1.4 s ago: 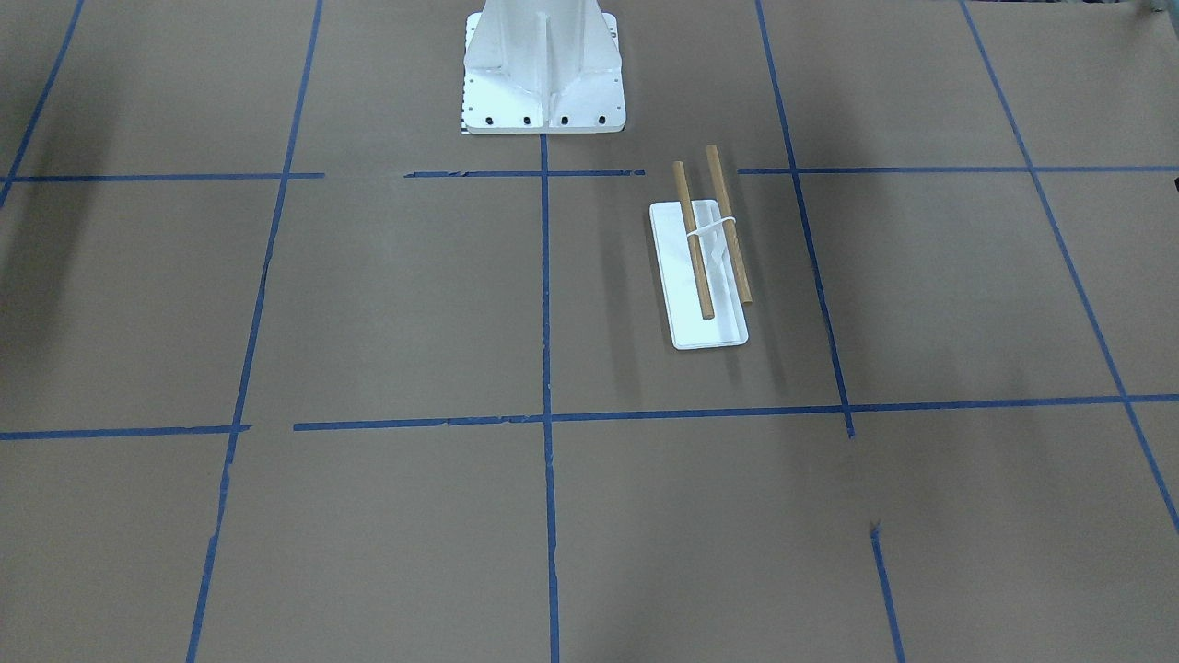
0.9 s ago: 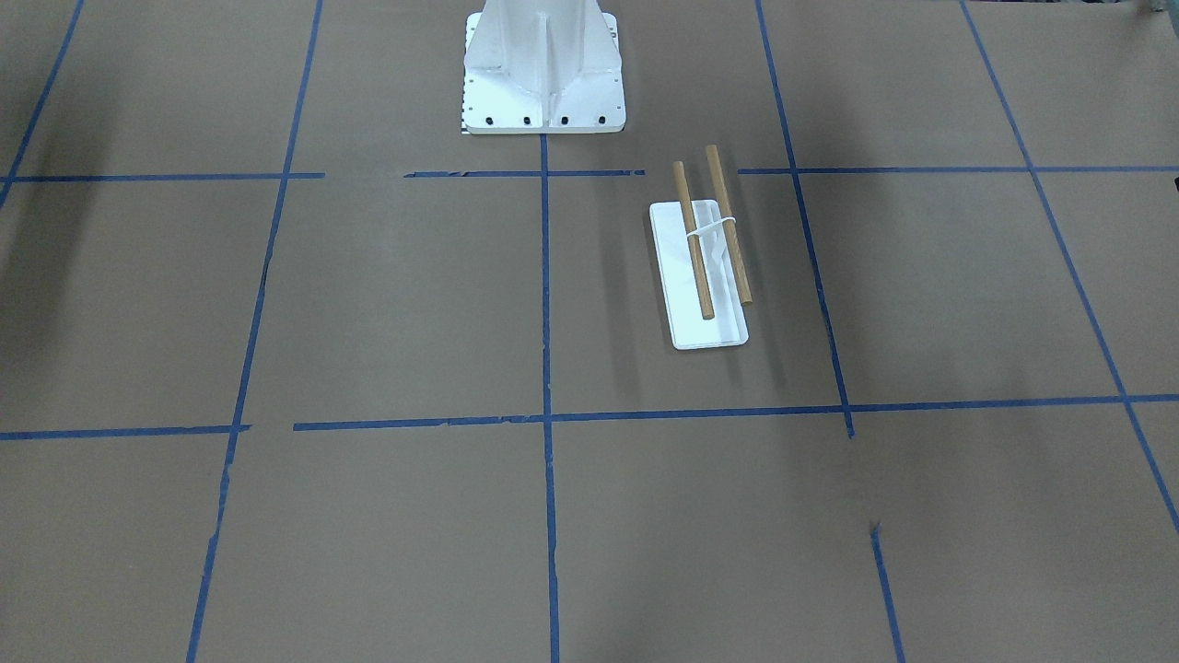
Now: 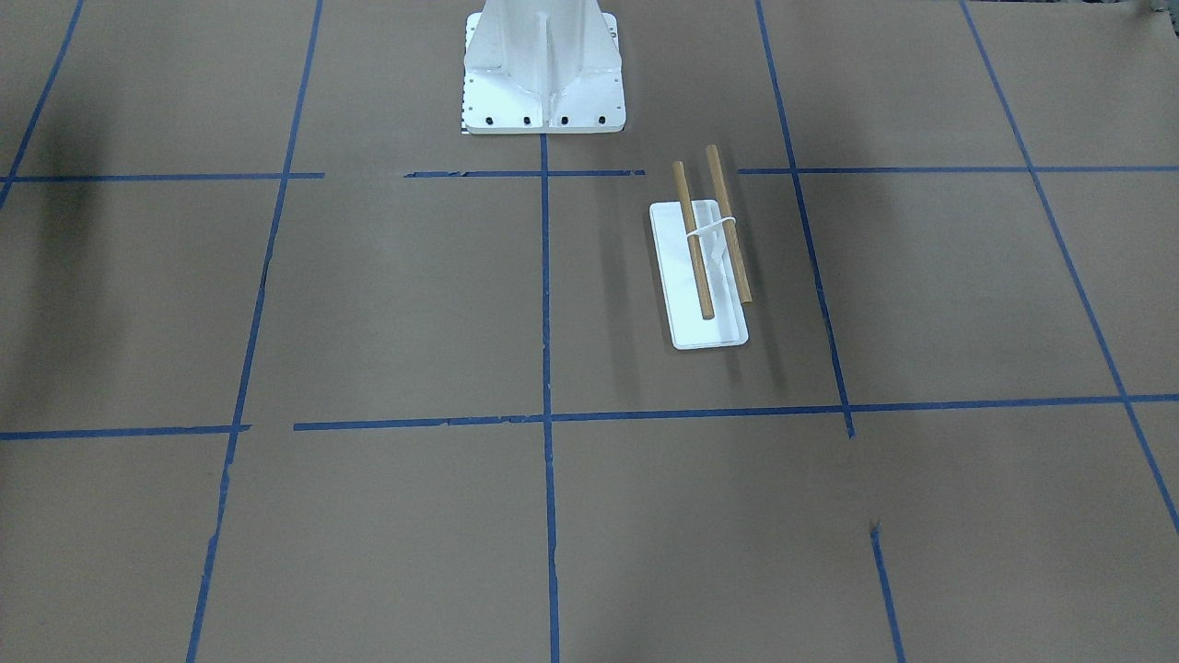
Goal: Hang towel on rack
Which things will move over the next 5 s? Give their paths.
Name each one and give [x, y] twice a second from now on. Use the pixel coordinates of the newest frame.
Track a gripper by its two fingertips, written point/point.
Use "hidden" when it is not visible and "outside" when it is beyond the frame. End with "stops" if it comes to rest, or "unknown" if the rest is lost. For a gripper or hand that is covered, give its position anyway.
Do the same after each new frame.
purple towel: hidden hidden hidden hidden hidden hidden hidden [27, 292] [188, 313] [345, 288] [475, 263]
robot's left gripper: outside outside outside outside outside outside outside outside outside/[1138, 232] [1067, 279]/[998, 246] [826, 296]/[783, 303]
robot's right gripper: outside outside outside outside outside outside outside outside [153, 262]/[151, 263] [357, 226]/[355, 227] [474, 189]/[472, 191]

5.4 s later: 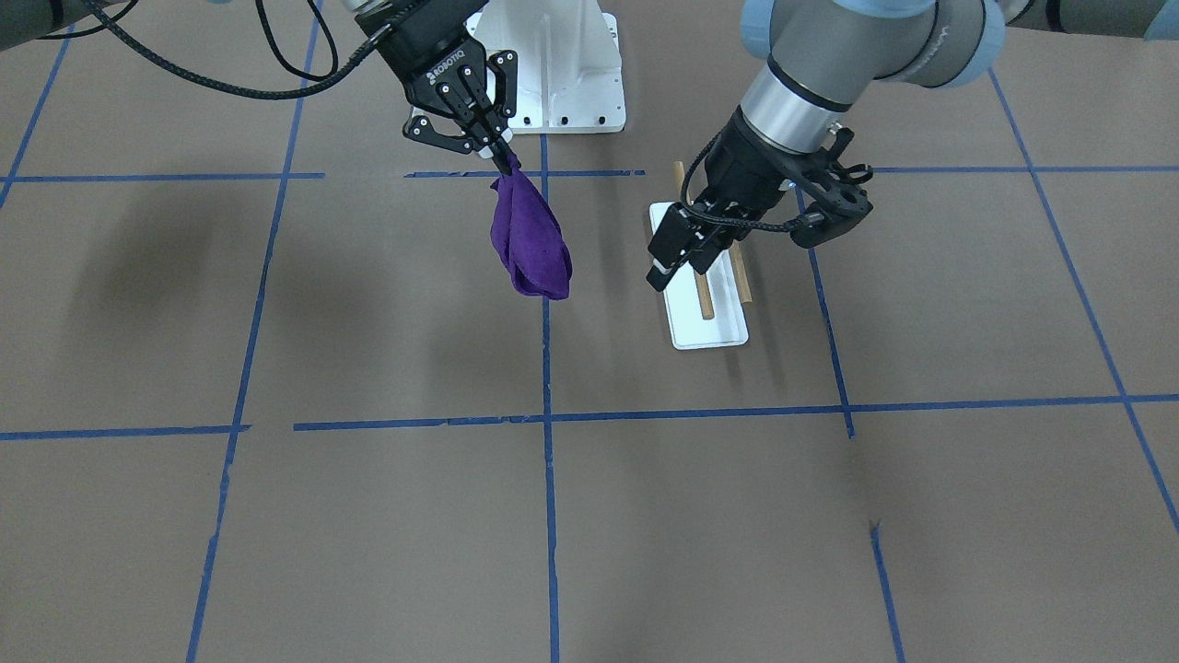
purple towel: [529, 239] [539, 231] [548, 223] [566, 237] [590, 260] [619, 271] [653, 266] [687, 262] [699, 262] stops
robot's left gripper: [696, 268]/[657, 282] [611, 228]/[568, 237] [586, 226]/[553, 231] [568, 227]/[567, 227] [585, 218]/[584, 218] [626, 200]/[624, 200] [698, 197]/[697, 196] [771, 215]/[770, 214] [798, 229]/[793, 227] [879, 256]/[831, 234] [1063, 279]/[995, 257]
robot's right gripper: [517, 168]/[515, 170] [533, 160]/[532, 161] [535, 158]/[533, 160] [532, 160]/[530, 162] [491, 168]/[461, 196] [362, 214]/[291, 262] [185, 263]/[99, 304] [30, 255]/outside outside outside outside

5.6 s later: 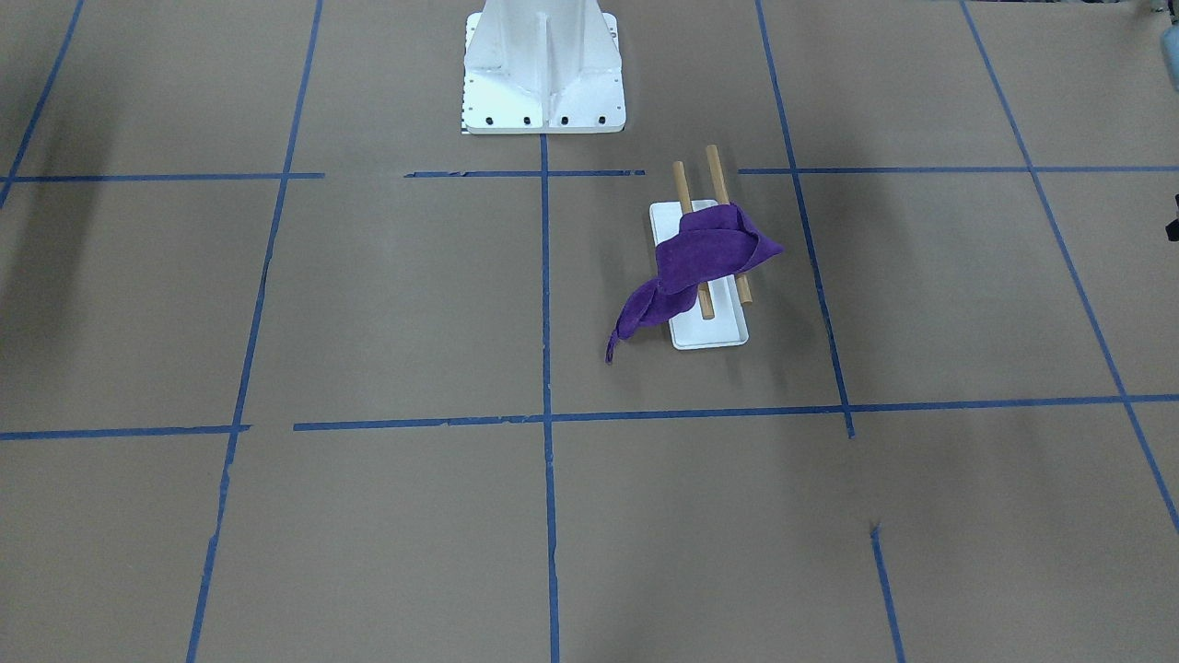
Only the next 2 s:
robot's left gripper: outside/[1171, 238] outside outside stops

